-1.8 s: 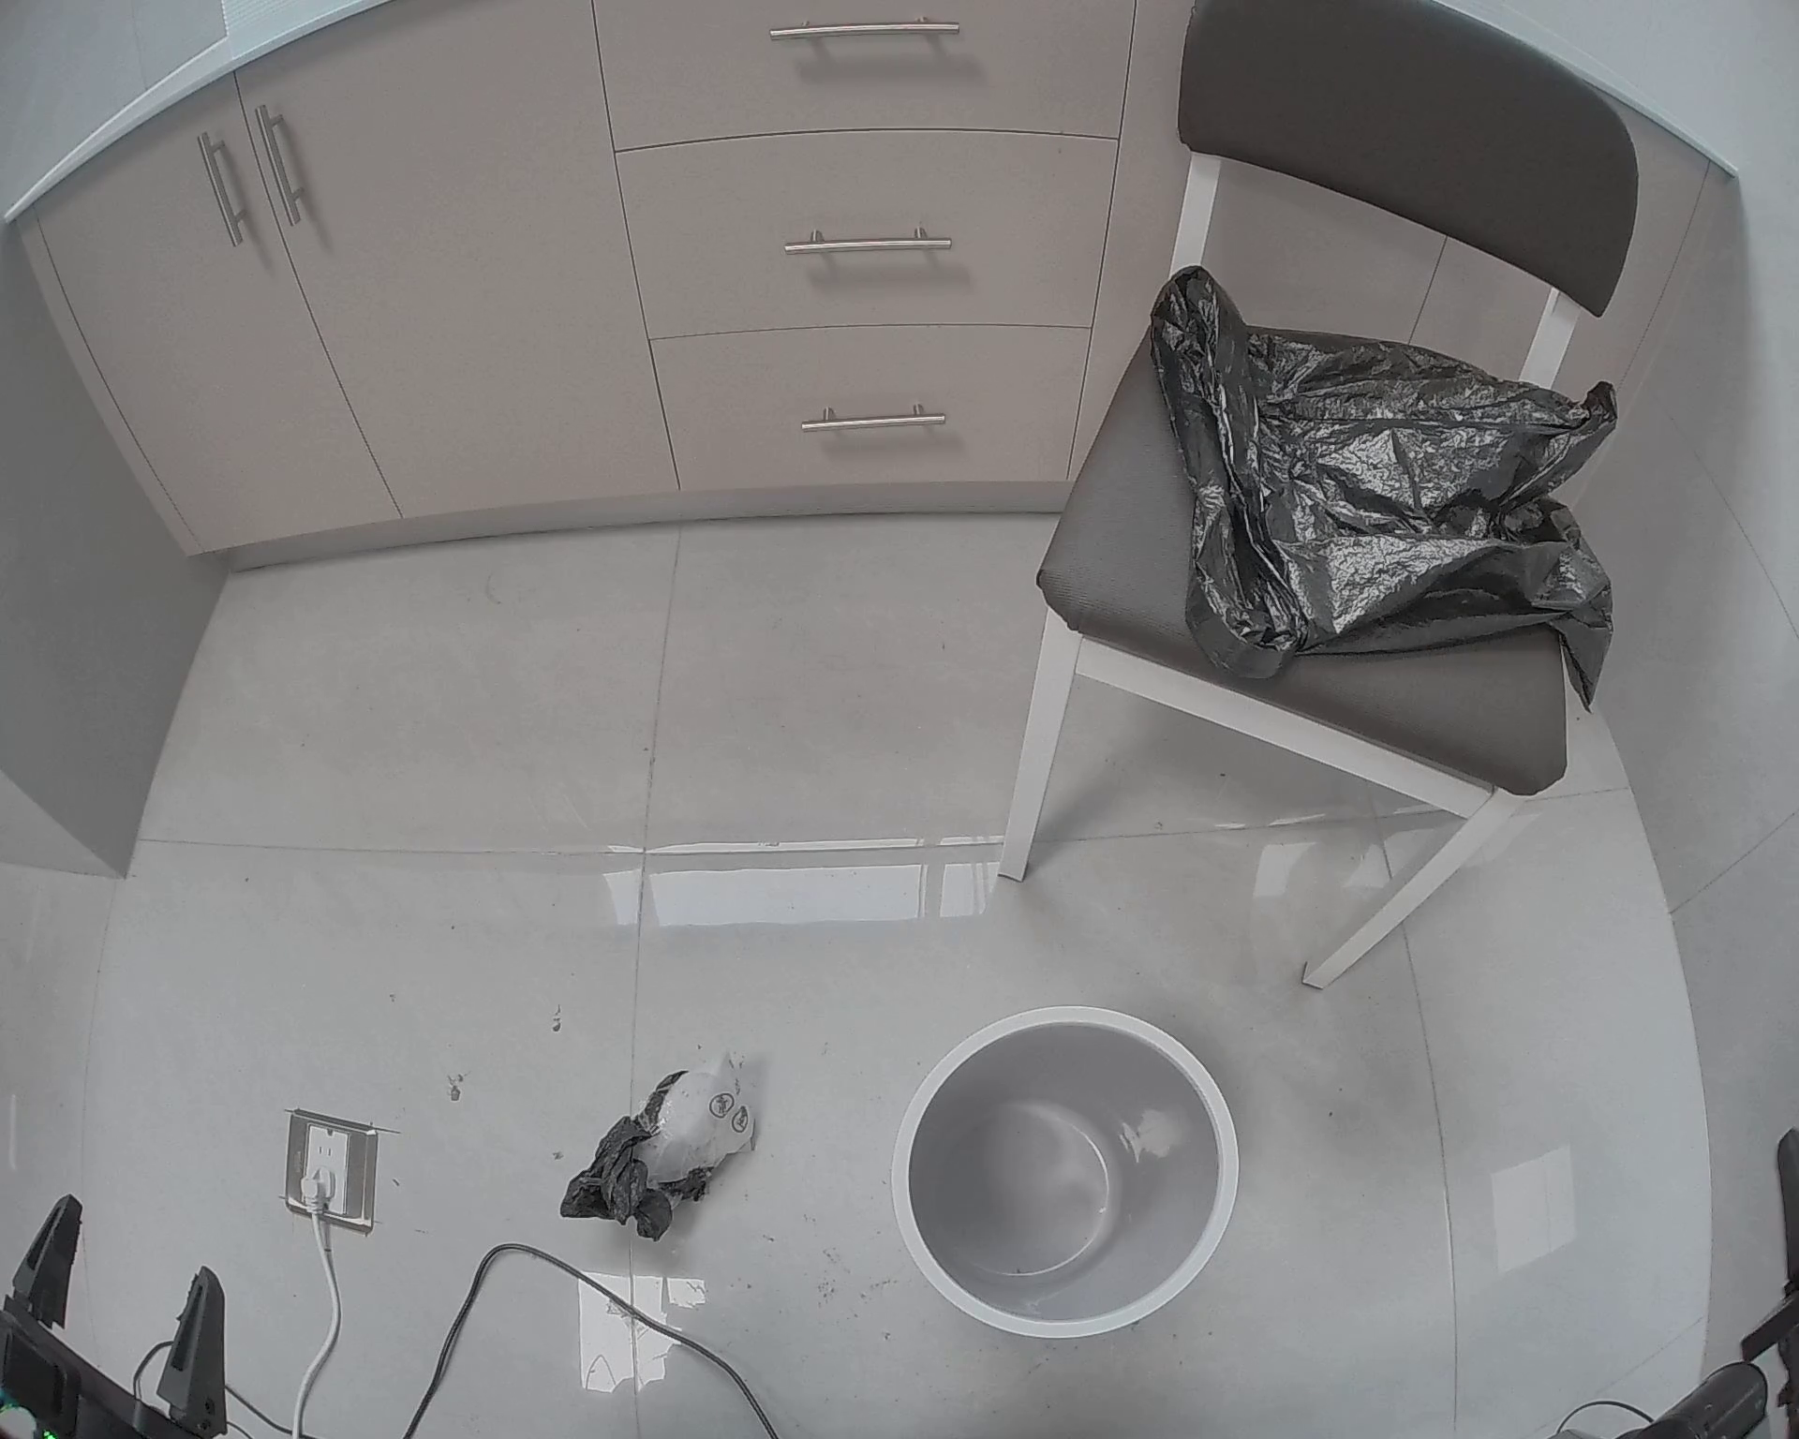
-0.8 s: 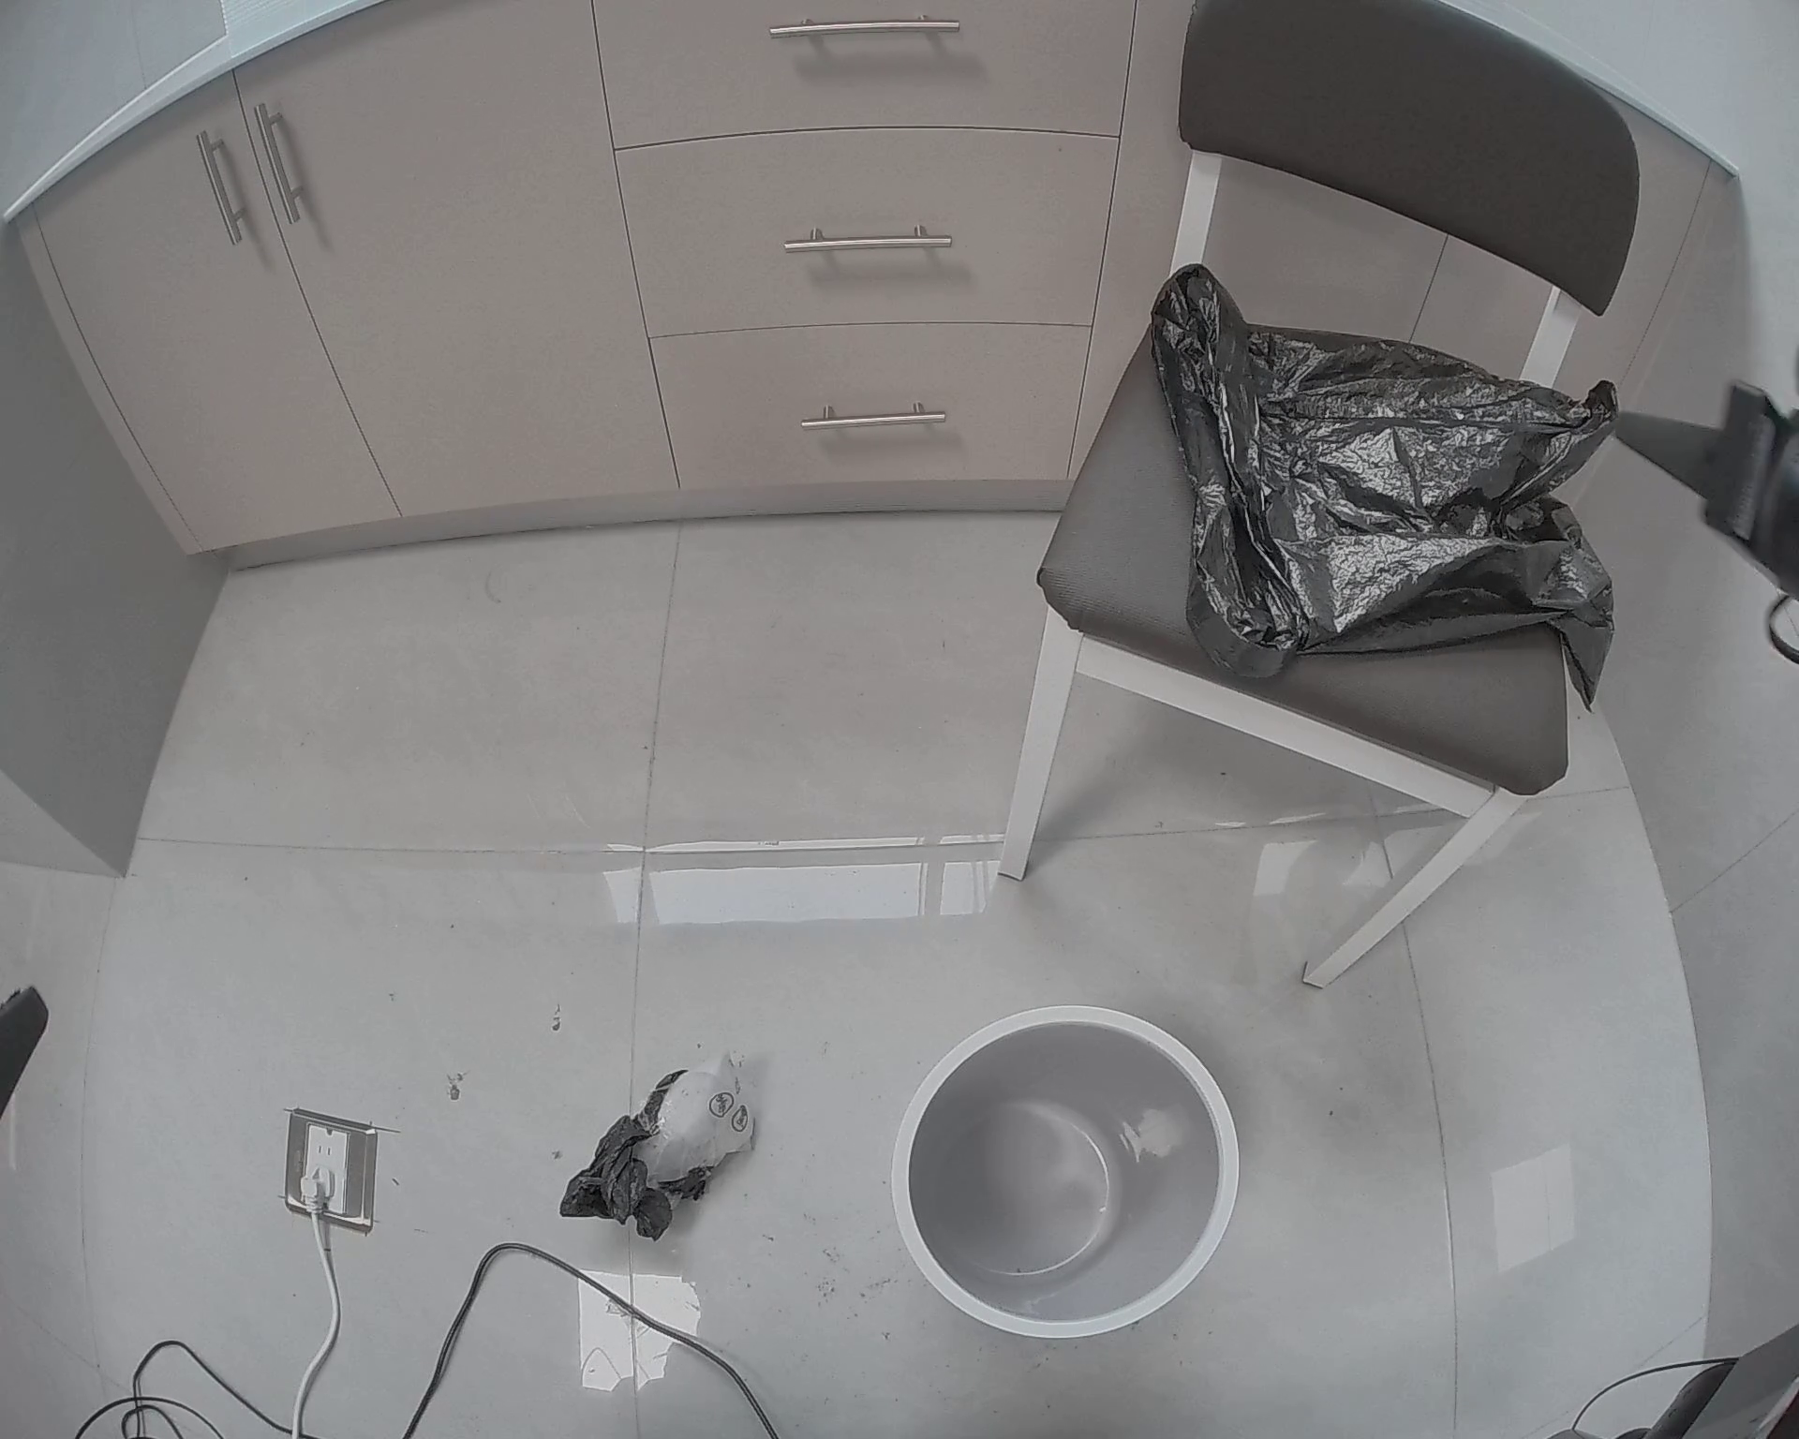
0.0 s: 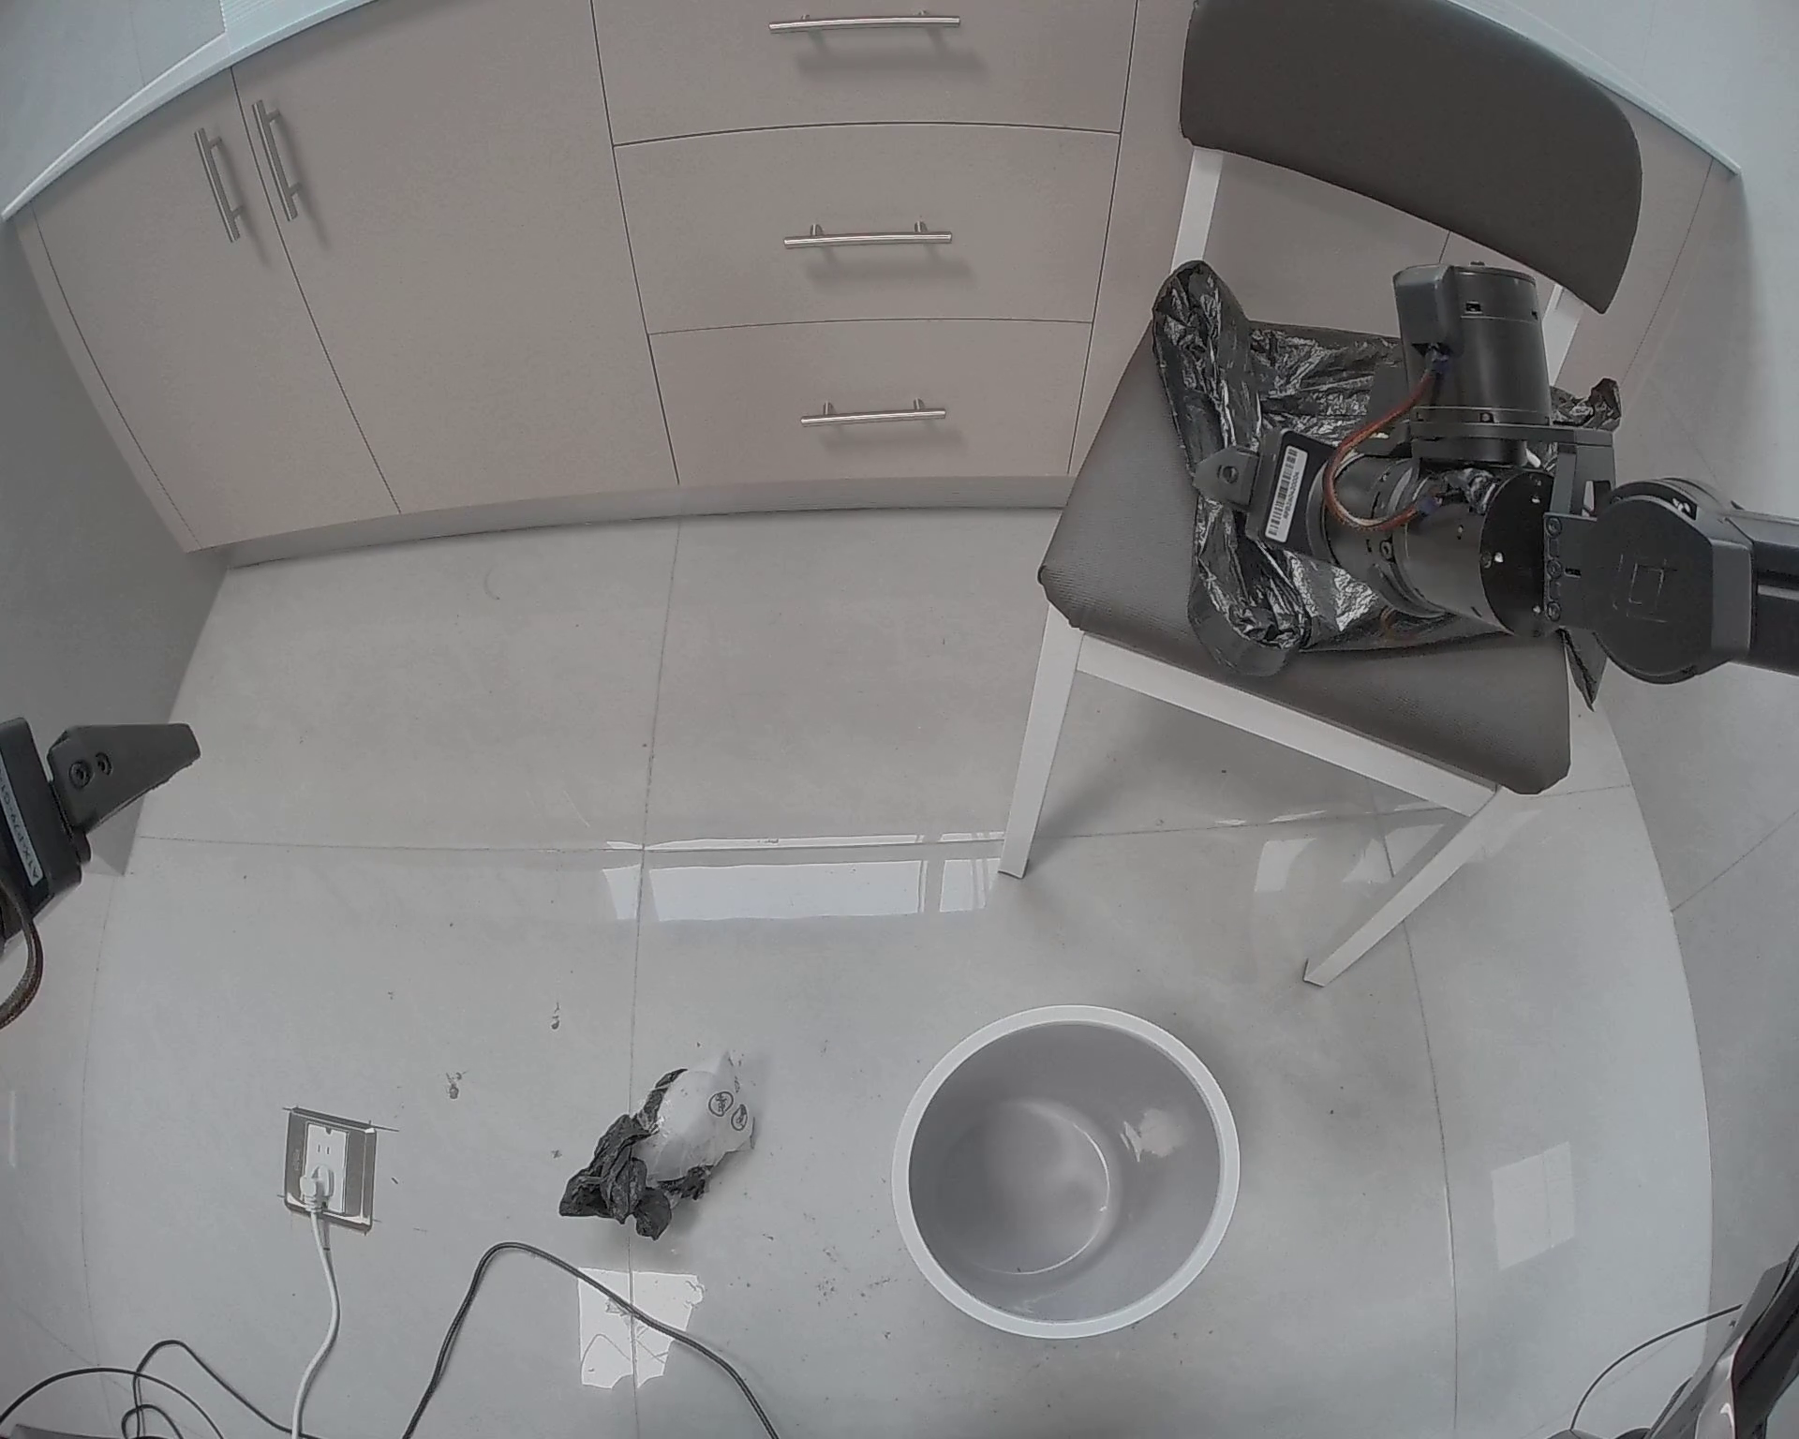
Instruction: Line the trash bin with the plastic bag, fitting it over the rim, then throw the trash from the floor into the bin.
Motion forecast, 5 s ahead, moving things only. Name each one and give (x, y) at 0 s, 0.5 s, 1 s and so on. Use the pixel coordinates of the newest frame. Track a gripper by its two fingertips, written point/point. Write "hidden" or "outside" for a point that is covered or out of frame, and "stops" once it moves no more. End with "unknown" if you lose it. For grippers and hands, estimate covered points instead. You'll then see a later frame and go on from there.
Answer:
black plastic bag: (1369, 489) (1369, 489) (1369, 489) (1369, 491) (1369, 492) (1374, 492) (1378, 477) (1390, 464) (1412, 493) (1442, 559) (1457, 667)
robot's left gripper: (88, 845)/(193, 750) (114, 867)/(224, 779) (129, 869)/(242, 784) (134, 876)/(247, 792) (139, 885)/(253, 804) (144, 884)/(258, 801) (141, 883)/(253, 799) (217, 874)/(315, 793) (359, 823)/(438, 724) (519, 823)/(582, 699) (577, 836)/(654, 704)
robot's right gripper: (1209, 472)/(1358, 524) (1234, 543)/(1381, 579) (1255, 559)/(1395, 594) (1242, 585)/(1384, 616) (1236, 628)/(1380, 652) (1298, 632)/(1306, 633) (1351, 607)/(1357, 610) (1349, 587)/(1352, 594) (1386, 538)/(1387, 546) (1381, 493)/(1382, 503) (1577, 603)/(1575, 615)

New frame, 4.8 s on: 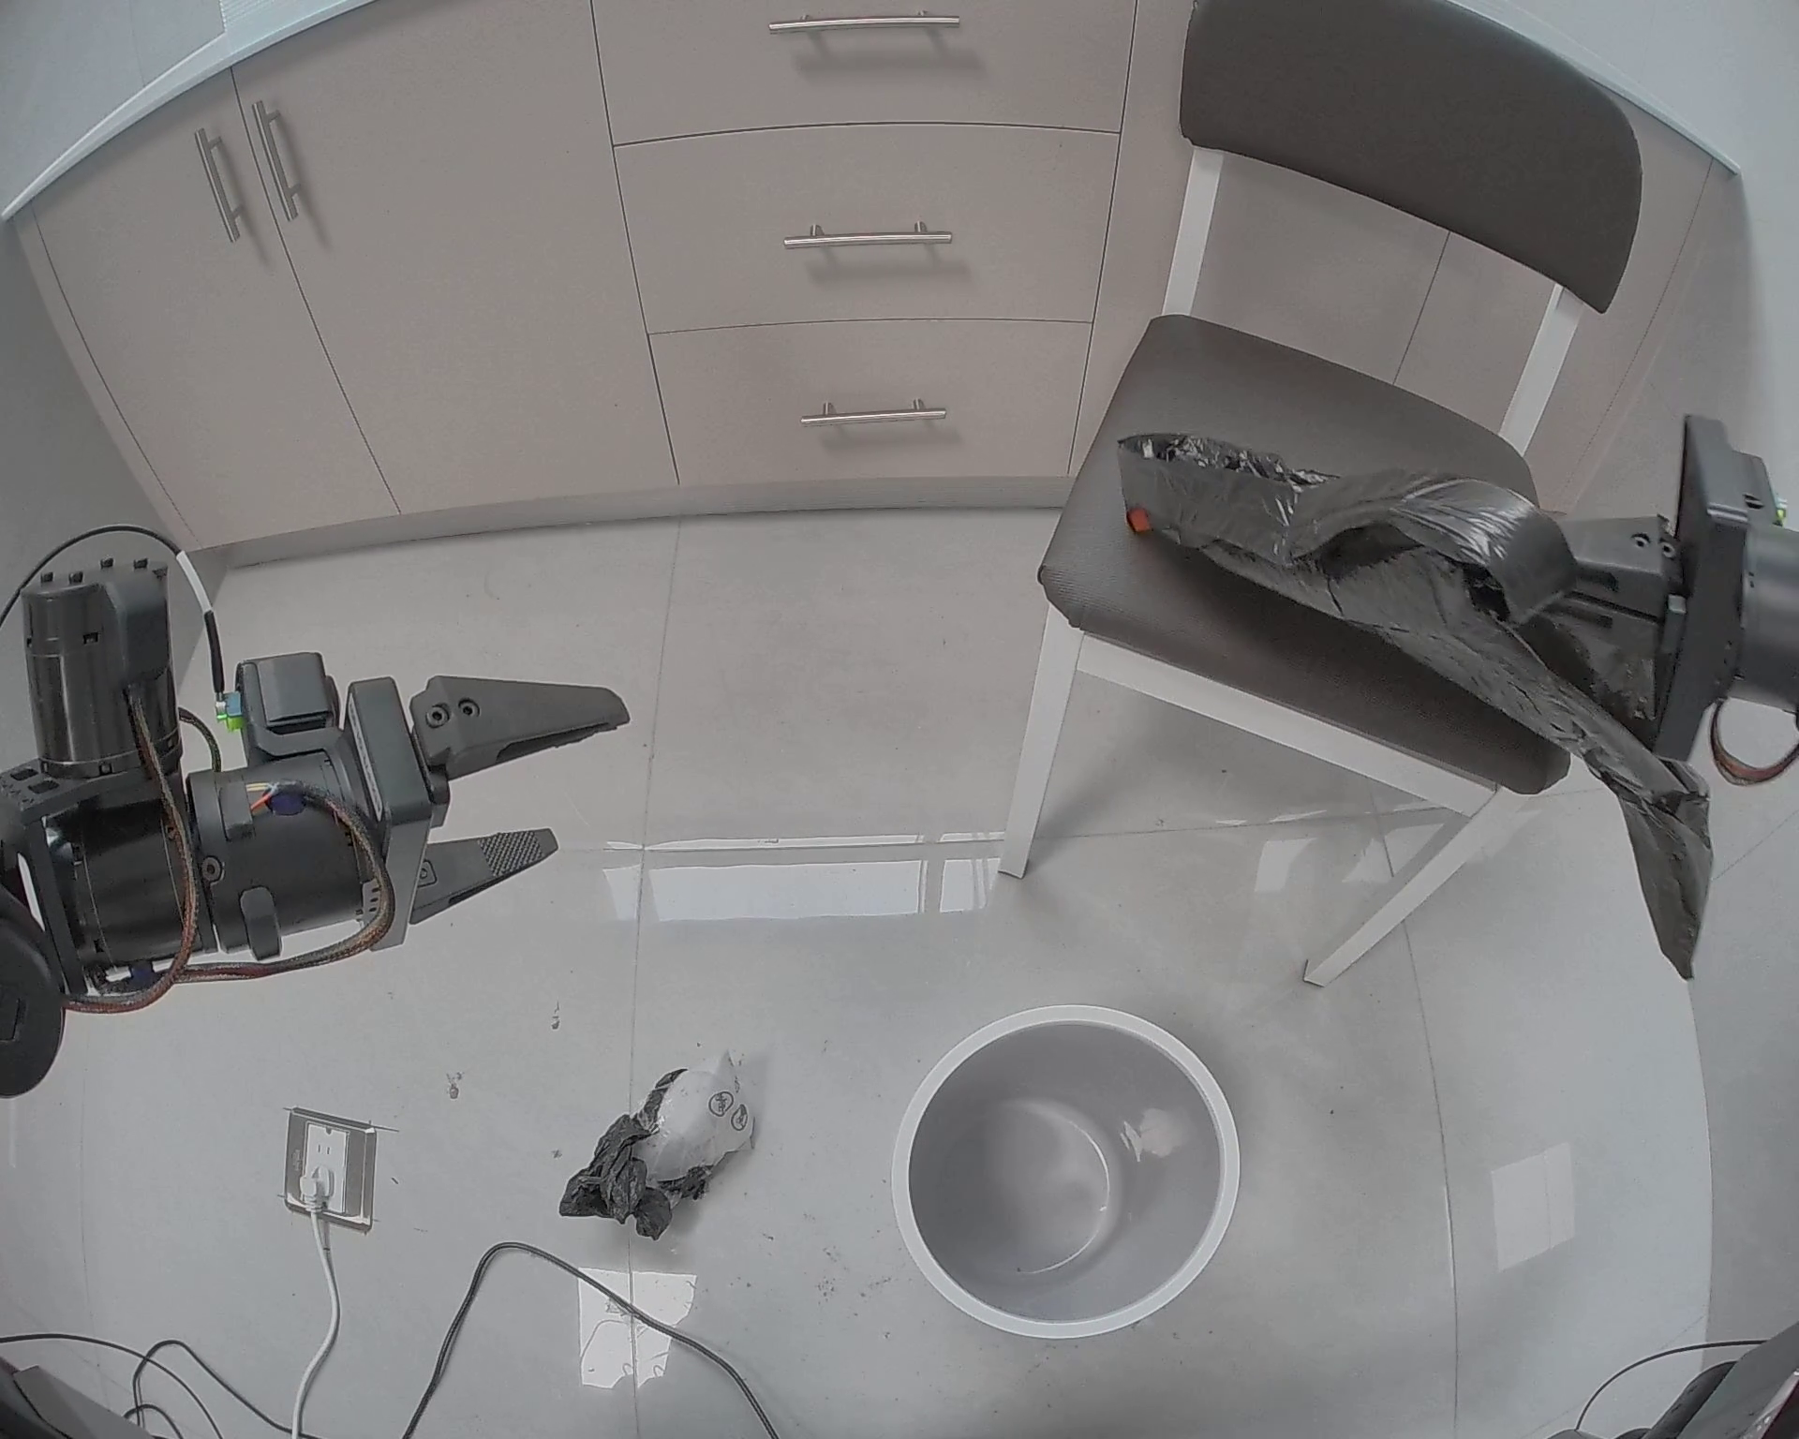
black plastic bag: (1462, 604) (1450, 761) (1439, 917) (1428, 1074) (1515, 1083) (1447, 1035) (1445, 991) (1470, 951) (1496, 911) (1488, 905) (1481, 899)
robot's left gripper: (551, 845)/(618, 717) (653, 798)/(742, 667) (794, 864)/(879, 706) (874, 892)/(982, 737) (909, 910)/(1027, 759) (980, 998)/(1117, 863) (984, 1007)/(1119, 878) (1000, 1035)/(1140, 914) (1002, 1050)/(1140, 933) (1002, 1048)/(1141, 932) (1063, 994)/(1076, 983)
robot's right gripper: (1478, 548)/(1478, 559) (1666, 658)/(1663, 669) (1671, 742)/(1664, 752) (1640, 949)/(1631, 954) (1549, 928)/(1548, 925) (1527, 919)/(1529, 910) (1527, 883)/(1529, 873) (1555, 722)/(1556, 715) (1595, 631)/(1594, 626) (1611, 619)/(1610, 614) (1615, 603)/(1614, 599)

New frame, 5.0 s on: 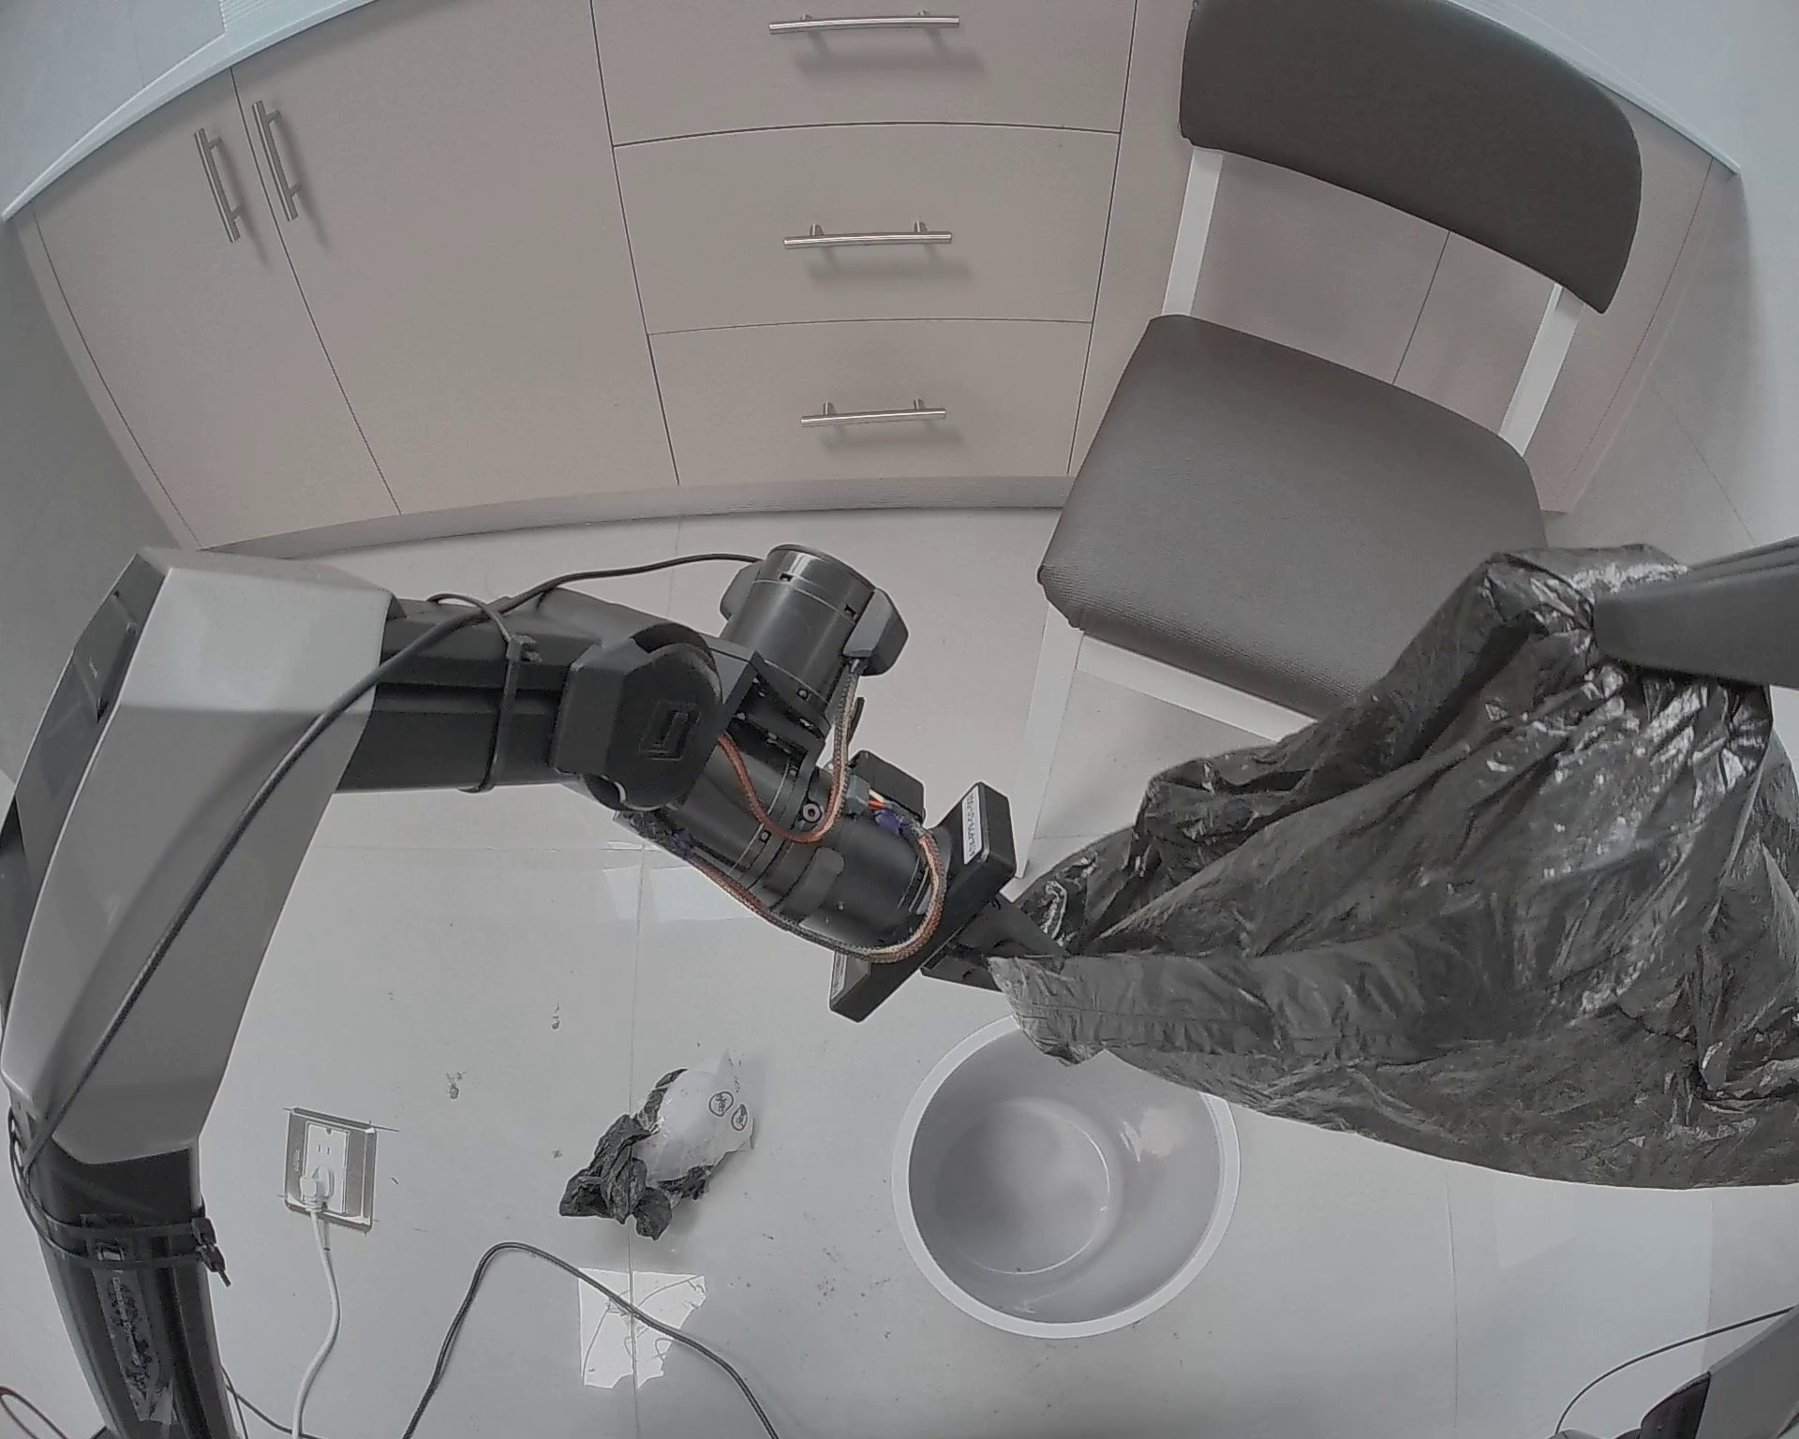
black plastic bag: (1481, 899) (1400, 915) (1269, 1035) (1156, 1130) (1050, 1164) (962, 1121) (999, 1072) (1045, 1050) (1019, 1090) (980, 1129) (961, 1131)
robot's left gripper: (1063, 994)/(1076, 983) (1035, 969)/(1041, 963) (1012, 964)/(1019, 958) (985, 1069)/(992, 1063) (882, 1025)/(888, 1018) (818, 968)/(823, 962) (857, 929)/(861, 923) (918, 946)/(923, 942) (884, 1027)/(889, 1023) (846, 1049)/(850, 1046) (834, 1043)/(839, 1040)
robot's right gripper: (1615, 603)/(1614, 599) (1591, 634)/(1591, 630) (1371, 771)/(1375, 768) (1234, 934)/(1239, 932) (1135, 914)/(1141, 912) (1017, 875)/(1023, 874) (1061, 801)/(1067, 801) (1090, 803)/(1096, 803) (1052, 939)/(1058, 937) (934, 1082)/(942, 1079) (917, 1121)/(924, 1117)

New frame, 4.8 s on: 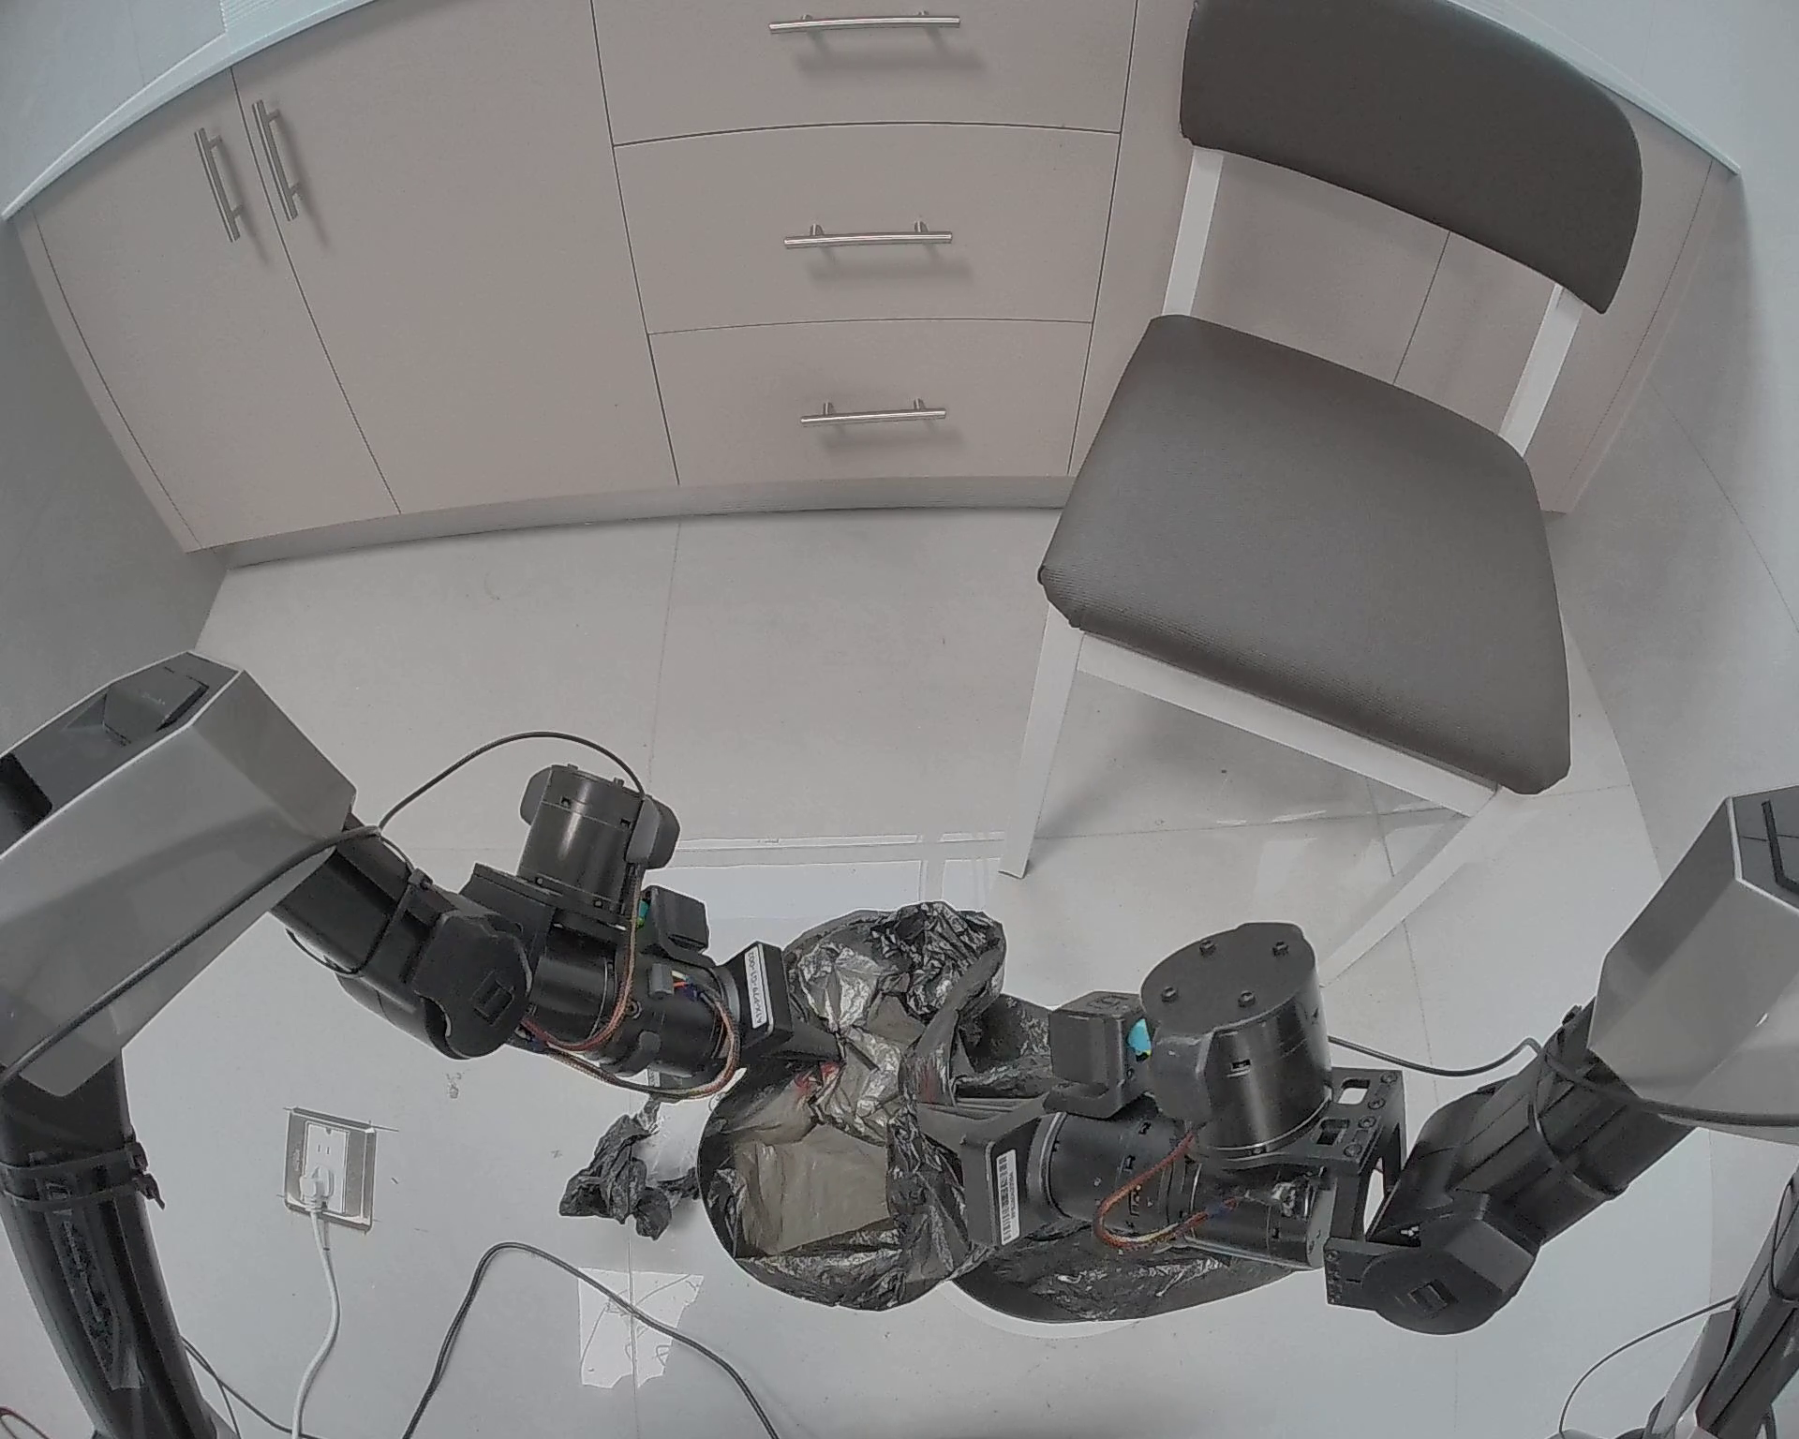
robot's right gripper: (923, 1108)/(930, 1104) (913, 1134)/(923, 1130) (887, 1177)/(1031, 1112) (1136, 1110)/(1262, 1051) (1200, 1189)/(1310, 1121) (1169, 1217)/(1276, 1144) (1125, 1200)/(1230, 1130) (1128, 1164)/(1134, 1160) (1054, 1138)/(1060, 1134) (1028, 1137)/(1033, 1133) (1036, 1138)/(1042, 1135)

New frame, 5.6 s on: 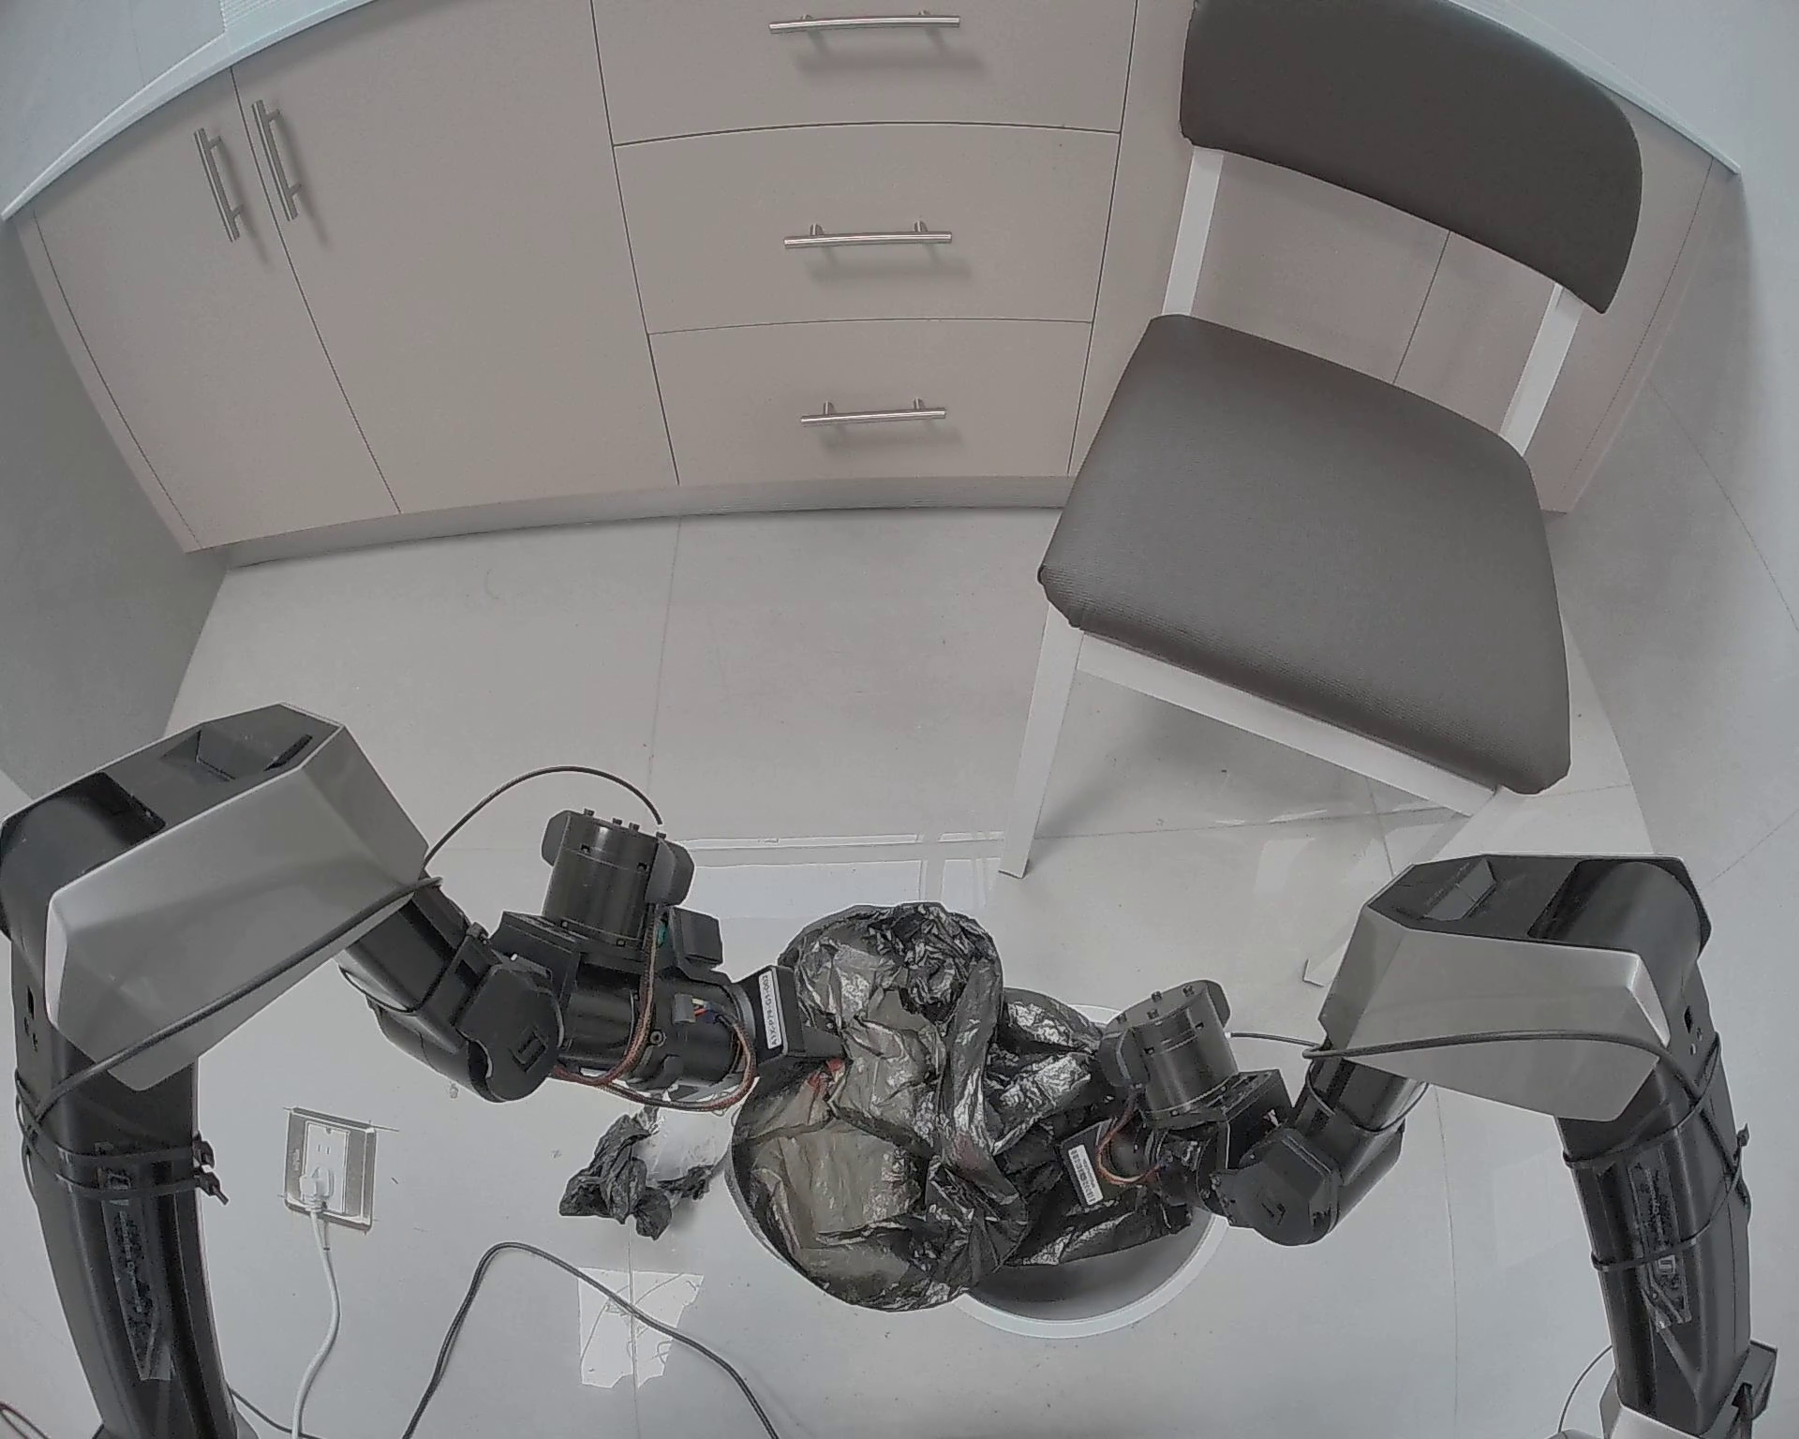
robot's left gripper: (836, 1055)/(841, 1053) (836, 1056)/(841, 1053) (836, 1056)/(841, 1054) (837, 1053)/(842, 1051) (835, 1054)/(840, 1052) (836, 1055)/(841, 1053) (837, 1056)/(842, 1055) (839, 1054)/(844, 1052) (912, 1013)/(917, 1011) (931, 1031)/(936, 1029) (928, 1039)/(933, 1037)
robot's right gripper: (1089, 1118)/(1095, 1115) (1034, 1167)/(1148, 1106) (1051, 1179)/(1174, 1110) (1002, 1084)/(1137, 1016) (1012, 1091)/(1141, 1028) (1064, 1107)/(1182, 1051) (1074, 1108)/(1190, 1054) (1106, 1072)/(1232, 1013) (1044, 1123)/(1180, 1058) (998, 1191)/(1133, 1121) (955, 1180)/(1089, 1114)

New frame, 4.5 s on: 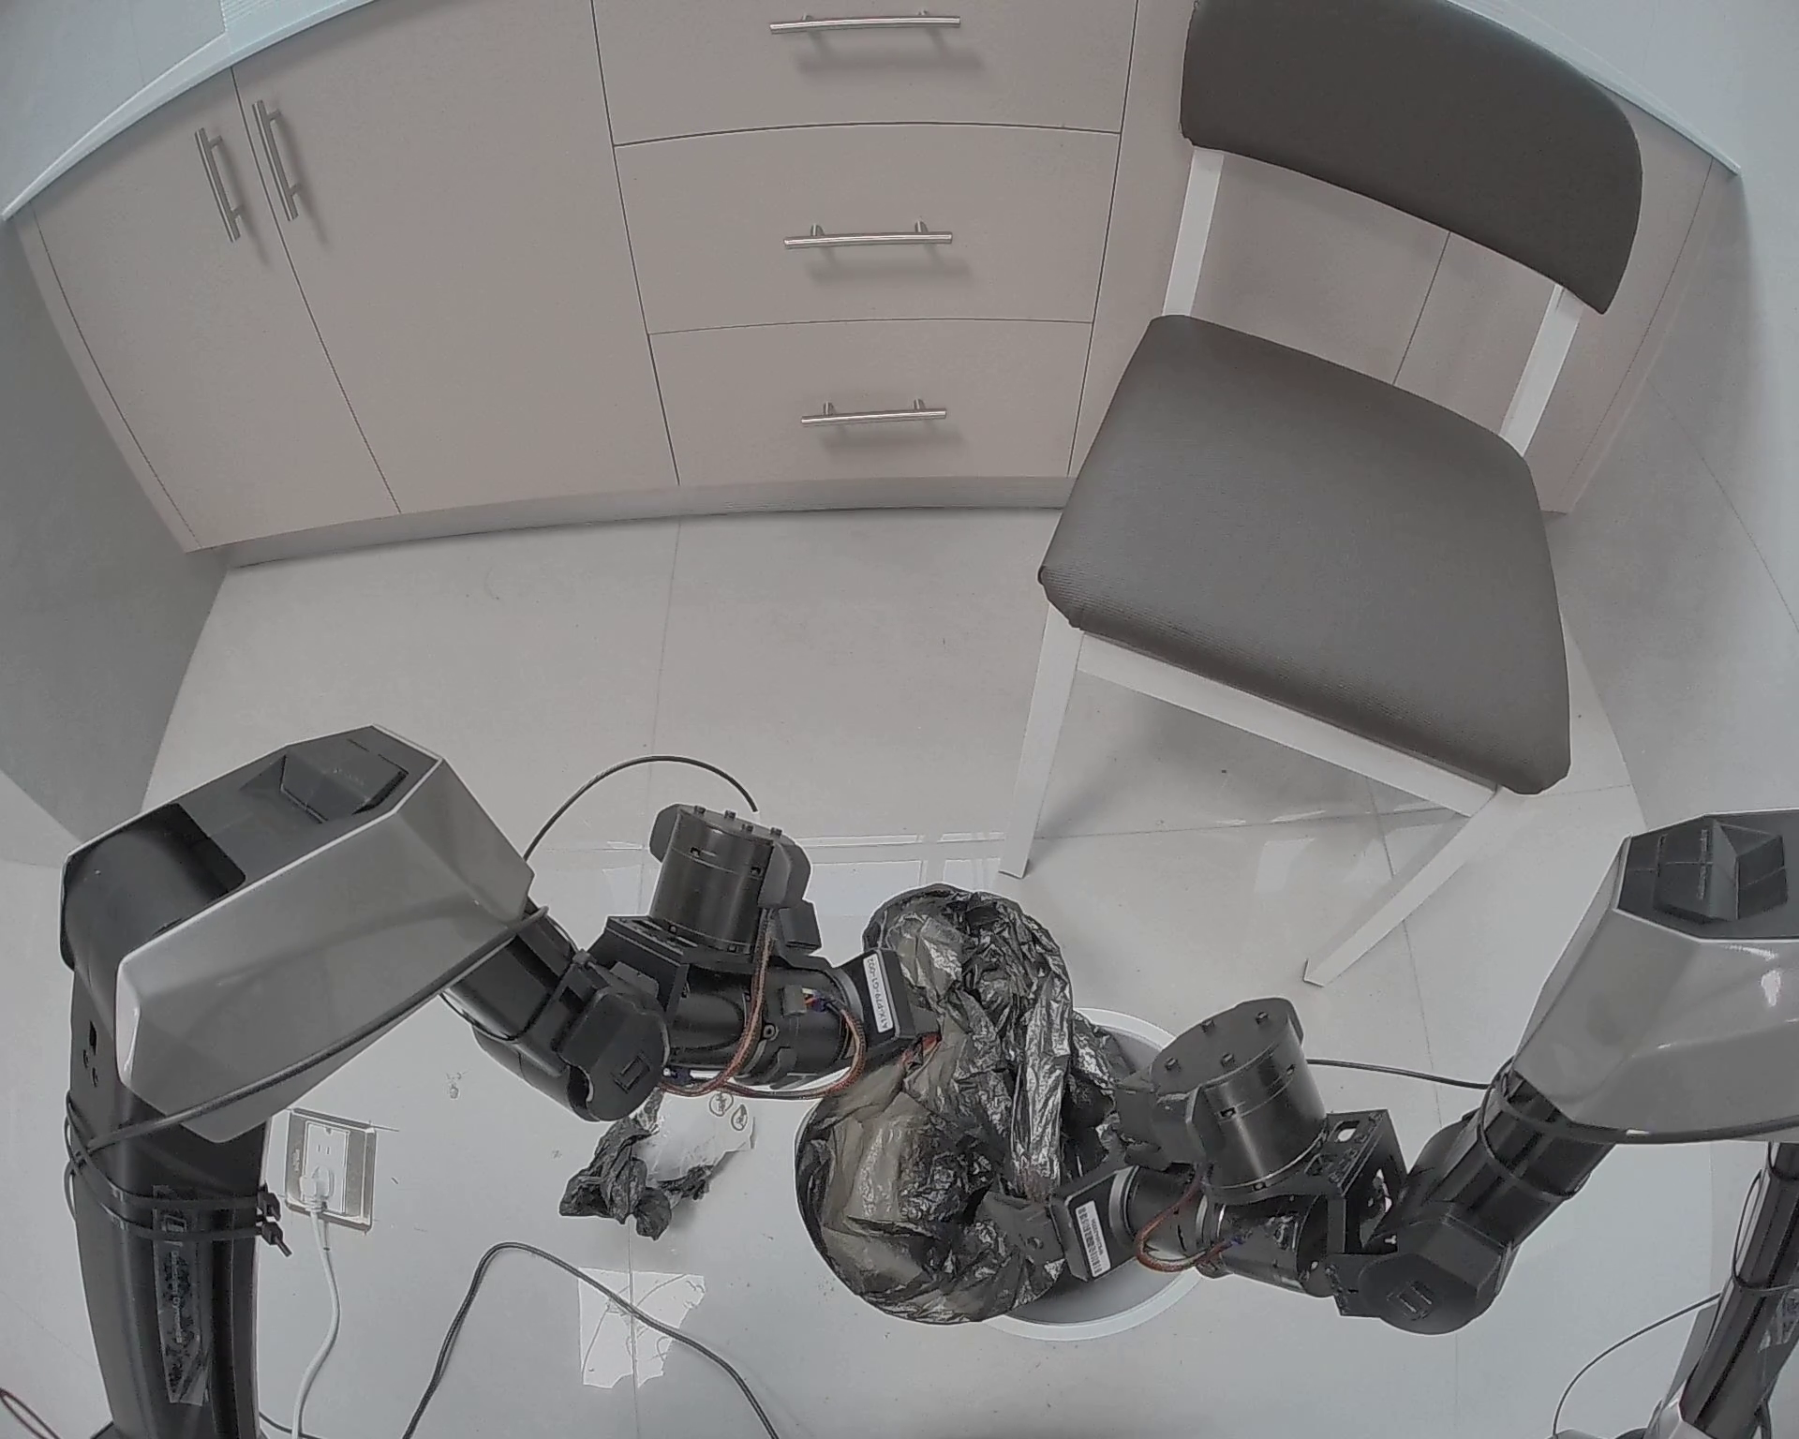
black plastic bag: (970, 1119) (967, 1121) (967, 1124) (983, 1115) (1006, 1105) (1060, 1095) (1086, 1092) (1093, 1102) (1088, 1116) (1085, 1130) (1081, 1136)
robot's left gripper: (931, 1031)/(936, 1029) (928, 1039)/(933, 1037) (931, 1043)/(936, 1041) (929, 1051)/(934, 1049) (943, 1043)/(948, 1042) (968, 1046)/(974, 1045) (953, 1085)/(959, 1084) (933, 1109)/(940, 1108) (905, 1148)/(911, 1148) (878, 1167)/(884, 1168) (868, 1175)/(874, 1176)
robot's right gripper: (998, 1191)/(1133, 1121) (955, 1180)/(1089, 1114) (961, 1188)/(1093, 1128) (1037, 1142)/(1051, 1136) (1120, 1100)/(1126, 1098) (1230, 1073)/(1236, 1071) (1251, 1045)/(1257, 1044) (1267, 1032)/(1273, 1031) (1282, 1049)/(1287, 1048) (1291, 1065)/(1296, 1064) (1294, 1073)/(1299, 1072)

